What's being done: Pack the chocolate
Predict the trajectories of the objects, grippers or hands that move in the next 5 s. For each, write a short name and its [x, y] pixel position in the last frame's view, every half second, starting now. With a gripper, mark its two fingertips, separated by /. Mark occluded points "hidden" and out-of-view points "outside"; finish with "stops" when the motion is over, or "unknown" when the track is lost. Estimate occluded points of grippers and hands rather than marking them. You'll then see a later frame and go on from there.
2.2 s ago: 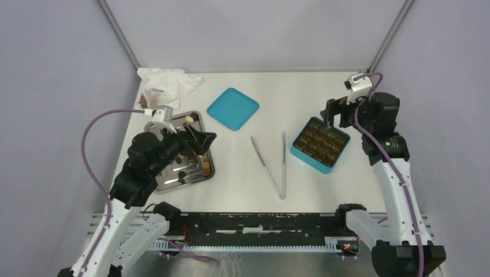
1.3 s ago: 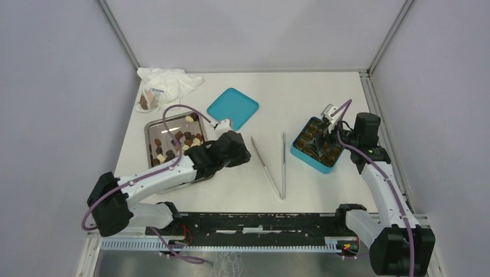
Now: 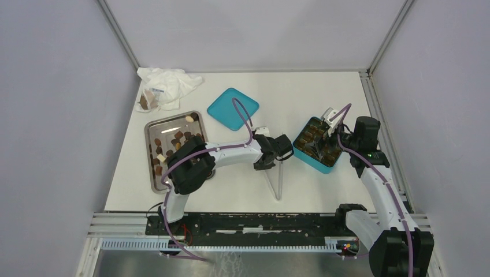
metal tongs with white handle: [274, 165] [265, 161] [261, 154] [266, 141] [270, 129] [274, 127] [276, 125] [279, 123] [281, 121] stops
robot's left gripper: [260, 166]/[262, 166] [251, 162]/[252, 162] [249, 152]/[249, 152] [261, 139]/[261, 139] [270, 130]/[270, 130] [278, 131]/[278, 131] [281, 127]/[281, 128] [280, 125]/[280, 126] [249, 122]/[253, 133] [262, 132]/[268, 144] [273, 130]/[279, 143]
robot's right gripper: [306, 143]/[319, 126] [304, 145]/[316, 128] [298, 158]/[304, 137] [298, 161]/[302, 139] [297, 159]/[301, 138] [285, 158]/[287, 140] [276, 151]/[275, 140] [271, 144]/[271, 144] [271, 144]/[271, 144] [270, 139]/[270, 139] [269, 140]/[269, 140]

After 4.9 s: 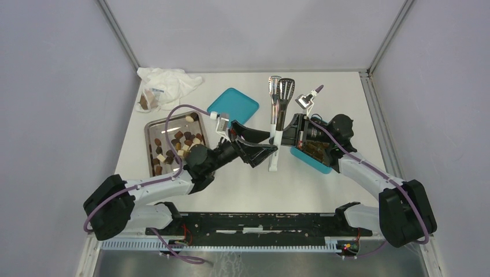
metal tongs with white handle: [278, 119] [278, 119] [280, 118] [277, 116] [272, 116] [266, 117] [263, 119] [272, 125] [278, 128] [281, 123] [284, 120]
robot's left gripper: [271, 133]/[277, 145] [280, 126]/[285, 136] [282, 125]/[286, 135] [284, 125]/[287, 132] [274, 117]/[276, 124] [271, 120]/[272, 126] [279, 129]/[278, 137] [286, 140]/[283, 148] [289, 139]/[288, 147] [283, 128]/[283, 141] [289, 126]/[292, 138]
robot's right gripper: [269, 140]/[269, 140] [269, 140]/[269, 140] [269, 139]/[269, 139] [269, 139]/[269, 139] [275, 145]/[275, 136] [287, 138]/[289, 125] [285, 124]/[287, 112] [274, 123]/[276, 114] [267, 119]/[267, 119] [268, 109]/[268, 109] [272, 104]/[272, 104]

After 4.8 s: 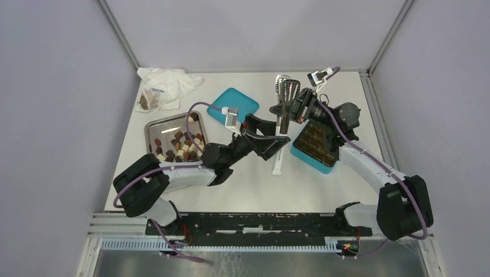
metal tongs with white handle: [283, 121] [284, 119] [285, 117] [286, 116] [286, 115] [276, 110] [277, 112] [280, 112] stops
robot's left gripper: [288, 124]/[290, 137] [290, 126]/[293, 136] [289, 126]/[292, 135] [290, 126]/[293, 136] [291, 128]/[293, 135] [282, 123]/[283, 128] [281, 125]/[283, 129] [284, 126]/[286, 130] [286, 126]/[287, 129] [289, 127]/[291, 132] [288, 132]/[293, 136]
robot's right gripper: [270, 108]/[270, 108] [273, 103]/[273, 103] [274, 103]/[274, 103] [275, 102]/[275, 102] [276, 101]/[276, 101] [285, 102]/[285, 98] [280, 116]/[281, 103] [274, 114]/[278, 105] [274, 110]/[274, 109] stops

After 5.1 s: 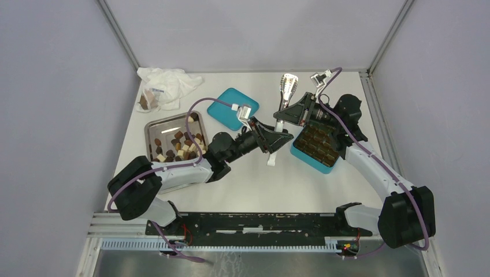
metal tongs with white handle: [282, 116] [282, 116] [283, 117] [285, 118] [288, 130] [292, 147] [291, 143] [289, 140] [286, 134] [284, 129] [288, 127]
robot's left gripper: [288, 130]/[293, 135] [289, 130]/[293, 134] [290, 131]/[292, 134] [290, 132]/[293, 135] [289, 130]/[292, 134] [289, 130]/[291, 132] [288, 144]/[292, 148] [294, 153]/[298, 155] [293, 150]/[296, 151] [284, 144]/[288, 145] [287, 140]/[292, 142]
robot's right gripper: [274, 114]/[275, 113] [274, 113]/[275, 113] [275, 112]/[276, 110] [277, 113]/[278, 108] [283, 117]/[284, 108] [282, 115]/[283, 112] [283, 111]/[284, 109] [282, 107]/[284, 106] [291, 106]/[295, 101] [300, 114]/[309, 105] [288, 121]/[293, 119]

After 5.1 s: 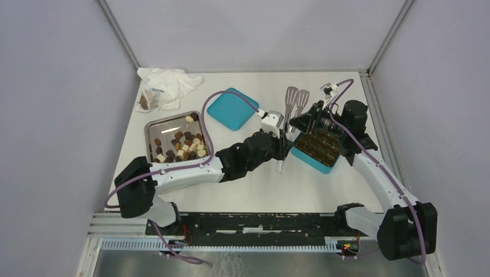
metal tongs with white handle: [289, 126] [292, 128] [291, 132] [286, 135] [285, 132] [286, 132] [285, 133] [285, 133] [282, 132] [269, 126] [265, 126]
robot's left gripper: [288, 141]/[292, 142] [280, 139]/[296, 146] [260, 142]/[269, 154] [278, 150]/[278, 164] [288, 146]/[290, 157] [290, 146]/[293, 156] [289, 144]/[293, 153] [290, 146]/[291, 150] [289, 144]/[290, 148] [277, 137]/[277, 140] [272, 138]/[272, 139]
robot's right gripper: [289, 120]/[292, 119] [290, 121]/[290, 121] [288, 123]/[288, 123] [277, 129]/[277, 129] [275, 127]/[275, 127] [276, 126]/[276, 126] [276, 126]/[276, 126] [277, 126]/[277, 126] [280, 128]/[280, 122] [292, 128]/[294, 118] [301, 131]/[306, 122]

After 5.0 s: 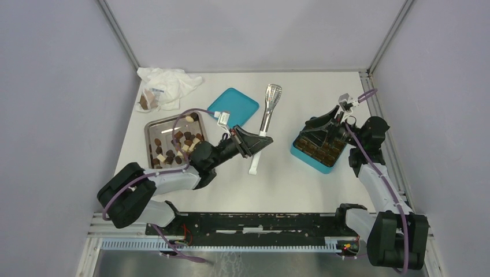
metal tongs with white handle: [265, 126] [253, 124] [239, 121] [213, 126] [199, 134] [183, 132] [185, 129] stops
robot's left gripper: [272, 138]/[272, 138] [269, 140]/[272, 141] [244, 131]/[249, 130] [213, 135]/[219, 134] [198, 143]/[205, 142] [181, 141]/[188, 141] [184, 141]/[190, 140] [185, 136]/[192, 135] stops
robot's right gripper: [301, 132]/[306, 122] [301, 135]/[306, 125] [300, 138]/[305, 129] [282, 149]/[286, 137] [272, 161]/[276, 149] [280, 154]/[285, 141] stops

